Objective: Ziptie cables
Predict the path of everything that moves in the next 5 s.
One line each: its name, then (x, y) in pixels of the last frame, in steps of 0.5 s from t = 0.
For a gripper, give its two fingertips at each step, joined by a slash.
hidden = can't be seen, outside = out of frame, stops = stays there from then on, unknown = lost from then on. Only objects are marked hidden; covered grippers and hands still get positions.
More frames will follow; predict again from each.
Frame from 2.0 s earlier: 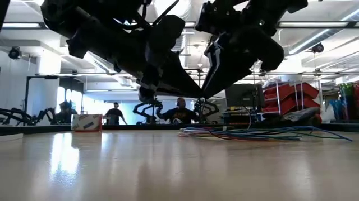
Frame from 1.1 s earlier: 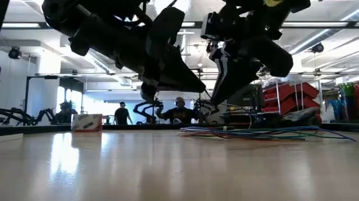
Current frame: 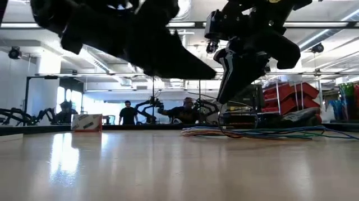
black zip tie: (216, 102) (218, 105) (220, 106) (222, 106) (224, 106) (225, 115) (230, 127) (197, 123) (154, 126) stops
left gripper: (217, 73)/(214, 78) (217, 91)/(214, 95) (216, 101)/(213, 106) (213, 100)/(211, 104) (211, 99)/(209, 103) (172, 86)/(170, 90) (126, 65)/(124, 69) (126, 54)/(124, 59) (133, 33)/(130, 39) (138, 11)/(136, 16) (124, 25)/(121, 30)
right gripper: (218, 100)/(223, 104) (216, 98)/(221, 102) (217, 99)/(222, 102) (221, 103)/(226, 106) (226, 107)/(230, 110) (242, 125)/(247, 127) (244, 129)/(249, 131) (229, 119)/(234, 121) (230, 115)/(236, 117) (237, 134)/(242, 136) (226, 138)/(230, 141)

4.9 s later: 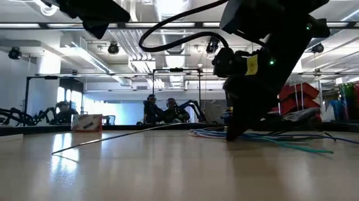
bundle of coloured cables: (268, 137) (267, 136) (267, 136) (267, 136) (267, 136) (268, 132) (275, 109) (282, 86) (264, 42) (208, 34) (154, 53)
black zip tie: (149, 129) (168, 104) (165, 109) (160, 116) (159, 114) (166, 108) (212, 85) (257, 62) (260, 10) hidden hidden
grey slotted cable duct: hidden hidden hidden hidden hidden (13, 126) (61, 126) (108, 127) (121, 127) stops
flat grey duct cover: (11, 137) (11, 137) (11, 137) (11, 137) (13, 137) (26, 139) (60, 146) (94, 153) (101, 154) stops
left gripper: (131, 17)/(128, 22) (99, 60)/(94, 63) outside outside outside outside outside (165, 128)/(161, 133) (197, 97)/(194, 100) (172, 23)/(164, 28) (132, 26)/(128, 34)
right gripper: (226, 138)/(231, 141) (225, 138)/(230, 141) (227, 138)/(232, 140) (228, 137)/(233, 140) (228, 137)/(233, 140) (232, 132)/(236, 135) (250, 107)/(254, 109) (268, 81)/(272, 84) (255, 24)/(260, 27) outside outside

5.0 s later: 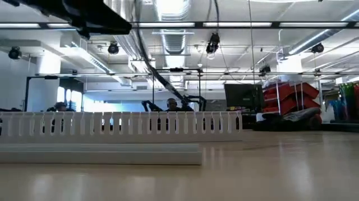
bundle of coloured cables: (154, 53) (109, 47) (119, 38) (122, 36) (121, 36) (119, 36) (121, 38) (133, 44) (134, 77) (130, 95) (130, 101)
black zip tie: hidden hidden hidden hidden hidden hidden hidden (183, 20) (153, 36) (139, 43) (155, 46)
left gripper: (132, 26)/(128, 34) (94, 42)/(95, 51) (111, 41)/(110, 51) (126, 43)/(121, 53) (130, 47)/(124, 53) (129, 48)/(127, 53) (105, 50)/(102, 56) (53, 62)/(46, 69) (17, 85)/(10, 90) outside outside
right gripper: outside outside outside outside outside outside outside (187, 48)/(192, 52) (183, 84)/(188, 87) (178, 102)/(183, 105) (179, 104)/(184, 107)

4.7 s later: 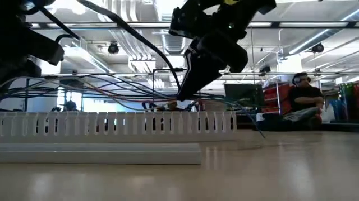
bundle of coloured cables: (129, 94) (130, 106) (131, 118) (132, 126) (132, 126) (132, 126) (132, 126) (130, 126) (125, 126) stops
black zip tie: (143, 40) (163, 49) (183, 59) (195, 62) (196, 59) (190, 60) (180, 61) (180, 66) (183, 65) (185, 64) (192, 62)
left gripper: outside outside outside outside outside outside (99, 59)/(95, 62) (99, 96)/(94, 99) (108, 95)/(103, 99) (148, 61)/(145, 67) (195, 59)/(191, 67)
right gripper: (177, 98)/(182, 101) (180, 107)/(185, 110) (183, 117)/(188, 120) (185, 113)/(191, 116) (187, 91)/(191, 94) (181, 78)/(187, 82) (176, 68)/(182, 72) (185, 76)/(191, 79) (209, 95)/(214, 99) (213, 79)/(218, 82) (221, 46)/(225, 51)

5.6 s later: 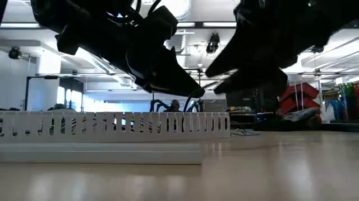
black zip tie: (216, 83) (236, 95) (247, 120) (251, 124) (250, 124) (242, 125) (224, 128) (233, 121) (231, 119) (230, 117) (229, 116)
left gripper: (205, 90)/(201, 97) (204, 93)/(199, 99) (194, 87)/(191, 92) (191, 94)/(188, 97) (192, 100)/(189, 104) (193, 102)/(190, 106) (194, 102)/(191, 106) (190, 108)/(187, 111) stops
right gripper: (206, 74)/(214, 92) (189, 82)/(195, 104) (202, 105)/(208, 111) (212, 113)/(217, 117) (219, 115)/(224, 119) (219, 119)/(224, 122) (221, 129)/(226, 132) (216, 117)/(221, 121) (217, 116)/(223, 120) stops

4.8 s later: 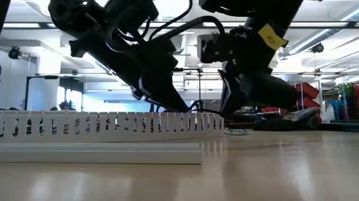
black zip tie: (229, 116) (230, 118) (230, 117) (227, 113) (224, 112) (222, 107) (219, 108) (215, 114) (216, 119) (238, 121) (242, 118)
right gripper: (220, 114)/(225, 118) (221, 118)/(226, 121) (223, 116)/(227, 120) (216, 112)/(221, 115) (211, 110)/(216, 113) (209, 105)/(213, 108) (207, 106)/(212, 109) (206, 111)/(211, 114) (205, 116)/(210, 119) (200, 117)/(205, 120) (192, 116)/(197, 119)

